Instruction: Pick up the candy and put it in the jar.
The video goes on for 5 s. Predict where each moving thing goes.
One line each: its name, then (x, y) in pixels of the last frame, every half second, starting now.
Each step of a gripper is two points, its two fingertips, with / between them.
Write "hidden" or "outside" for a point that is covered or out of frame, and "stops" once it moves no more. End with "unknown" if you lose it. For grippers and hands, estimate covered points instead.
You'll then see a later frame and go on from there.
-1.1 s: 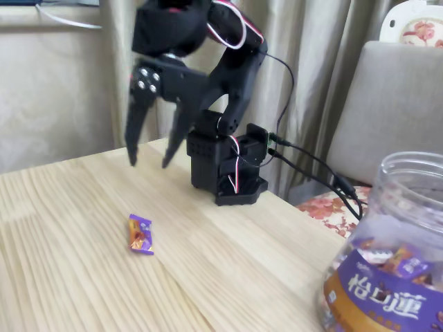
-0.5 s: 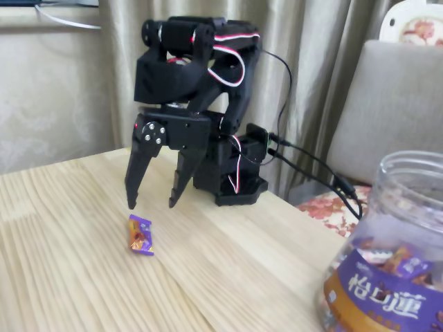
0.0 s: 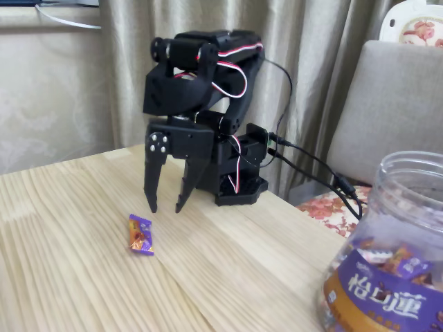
purple and orange wrapped candy: (141, 235) (141, 235) (141, 235) (141, 235) (141, 235) (141, 235) (141, 235) (142, 235) (136, 238) (130, 240) (129, 241)
black robot gripper: (154, 212)/(177, 212) (136, 221)/(181, 220) (118, 224)/(180, 228) (114, 226)/(178, 236) (108, 234)/(171, 246) (111, 233)/(172, 247) (120, 231)/(162, 239) (127, 234)/(159, 240) (143, 234)/(147, 237) (131, 232)/(156, 235) (113, 225)/(146, 230)

